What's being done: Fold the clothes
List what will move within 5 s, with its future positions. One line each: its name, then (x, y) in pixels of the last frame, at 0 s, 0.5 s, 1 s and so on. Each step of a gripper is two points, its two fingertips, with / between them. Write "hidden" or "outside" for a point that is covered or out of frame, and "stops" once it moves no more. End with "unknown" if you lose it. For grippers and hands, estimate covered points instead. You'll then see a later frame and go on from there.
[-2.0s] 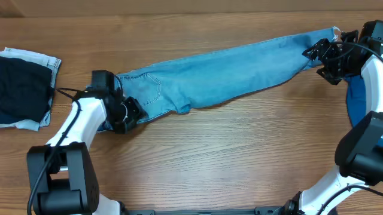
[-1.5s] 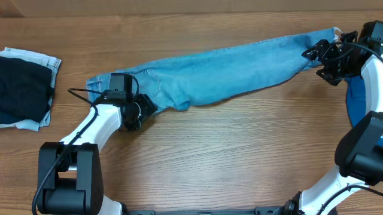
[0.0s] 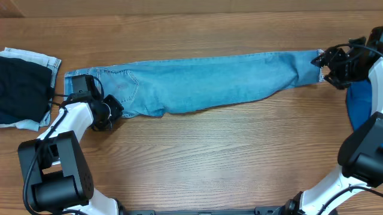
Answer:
light blue jeans: (187, 84) (187, 84) (187, 84) (192, 83) (195, 83) (196, 84) (196, 84) (203, 83) (211, 82) stops
robot's left gripper: (120, 114)/(120, 114) (119, 115)/(119, 114) (119, 115)/(119, 114) (119, 115)/(119, 114) (119, 115)/(119, 114) (119, 115)/(119, 114) (116, 118)/(125, 110) (132, 114)/(139, 107) (134, 83)/(139, 80) (135, 86)/(135, 86) (131, 95)/(131, 95)
robot's right gripper: (312, 62)/(324, 77) (292, 54)/(309, 60) (305, 49)/(325, 49) (311, 55)/(313, 55) (328, 51)/(329, 51) (315, 57)/(329, 67) (276, 70)/(285, 74) (301, 74)/(308, 80) (302, 71)/(313, 79) (258, 76)/(258, 76) (249, 101)/(251, 101)

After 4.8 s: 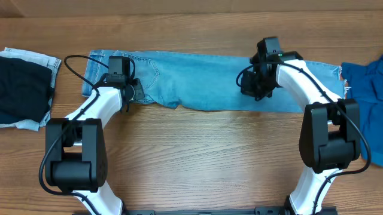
light blue jeans: (209, 82) (209, 82) (205, 85) (205, 85) (204, 85) (197, 86) (180, 89) (180, 89) (178, 88) (178, 86) (180, 85)
robot's left gripper: (132, 92)/(132, 92) (117, 102)/(117, 102) (103, 107)/(103, 107) (132, 64)/(135, 63) (150, 89)/(152, 89) (128, 92)/(129, 92) (124, 93)/(128, 92) (120, 68)/(134, 66) (120, 71)/(134, 69) (120, 71)/(134, 69) (111, 68)/(128, 66)
robot's right gripper: (243, 93)/(243, 93) (268, 99)/(270, 99) (308, 103)/(310, 104) (307, 59)/(322, 70) (299, 76)/(311, 84) (321, 84)/(333, 93) (309, 83)/(319, 89) (310, 84)/(310, 85) (312, 71)/(312, 71) (316, 65)/(316, 65) (320, 69)/(320, 69)

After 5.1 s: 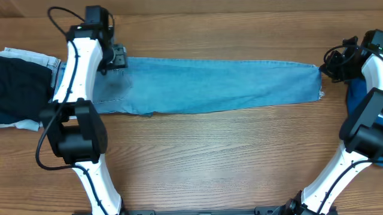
light blue jeans: (181, 85) (182, 84) (183, 84) (184, 83) (184, 83) (187, 83) (189, 84) (189, 84) (190, 84) (206, 85) (223, 87)
robot's left gripper: (106, 66)/(123, 63) (105, 67)/(123, 63) (112, 74)/(112, 74) (111, 70)/(111, 70) (111, 70)/(112, 69) (111, 70)/(112, 69) (111, 70)/(113, 69) (165, 69)/(167, 69) (179, 98)/(180, 98) (132, 98)/(133, 99) (109, 99)/(110, 99)
robot's right gripper: (321, 69)/(321, 69) (325, 70)/(325, 70) (325, 59)/(325, 59) (328, 66)/(338, 76) (303, 74)/(305, 76) (311, 94)/(313, 95) (332, 99)/(335, 102) (257, 68)/(262, 69) (224, 102)/(228, 102) (271, 97)/(275, 99) (260, 93)/(271, 98)

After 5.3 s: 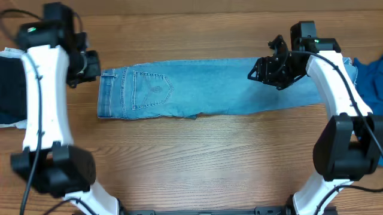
light blue jeans: (223, 87) (223, 87) (223, 87) (223, 87) (223, 87) (223, 87) (188, 86) (153, 85) (195, 88) (205, 90) (196, 93)
robot's left gripper: (90, 79)/(95, 78) (113, 94)/(120, 93) (84, 120)/(94, 108) (94, 119)/(103, 105) (105, 115)/(111, 103) (106, 106)/(110, 100) (79, 97)/(79, 96) (54, 54)/(54, 54) (167, 59)/(167, 59) (186, 67)/(186, 67) (131, 64)/(131, 64)
robot's right gripper: (248, 78)/(263, 82) (231, 80)/(245, 82) (235, 83)/(249, 84) (235, 85)/(249, 86) (235, 85)/(249, 86) (236, 86)/(250, 87) (238, 82)/(252, 83) (281, 56)/(299, 61) (289, 48)/(308, 54) stops

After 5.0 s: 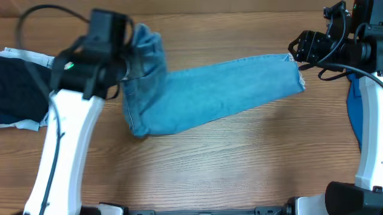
light blue jeans: (196, 93) (199, 94) (202, 96) (204, 98) (206, 99) (206, 99) (206, 99) (201, 100) (197, 100) stops
robot's left gripper: (131, 64)/(131, 64) (208, 80)/(209, 80) (222, 104)/(223, 104) (178, 74)/(178, 74) (219, 106)/(225, 104) (216, 108)/(223, 106) (216, 108)/(224, 105) (214, 108)/(222, 105) (169, 96)/(197, 91) (169, 119)/(169, 119) (150, 114)/(153, 114)
robot's right gripper: (290, 48)/(309, 53) (286, 48)/(305, 54) (286, 49)/(304, 54) (285, 49)/(304, 55) (285, 50)/(304, 55) (285, 50)/(304, 56) (285, 50)/(304, 56) (285, 50)/(304, 56) (286, 51)/(306, 56) (286, 51)/(307, 56) (278, 60)/(298, 66)

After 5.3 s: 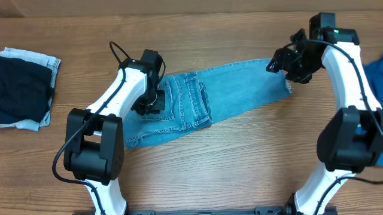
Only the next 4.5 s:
light blue jeans: (195, 100) (195, 100) (206, 99) (217, 98) (234, 93) (225, 91) (205, 96) (201, 100) stops
robot's left gripper: (150, 113)/(156, 113) (159, 108)/(165, 107) (151, 62)/(165, 61) (150, 66)/(164, 65) (152, 67)/(166, 66) (145, 68)/(158, 67) (118, 53)/(136, 50) (118, 54)/(136, 51) (117, 57)/(136, 54) (115, 58)/(136, 55)
robot's right gripper: (266, 71)/(285, 78) (279, 71)/(300, 80) (261, 75)/(278, 81) (264, 86)/(265, 86) (313, 70)/(313, 70) (247, 56)/(248, 56) (182, 104)/(183, 104) (170, 119)/(183, 115) (162, 105)/(176, 101) (176, 120)/(176, 120)

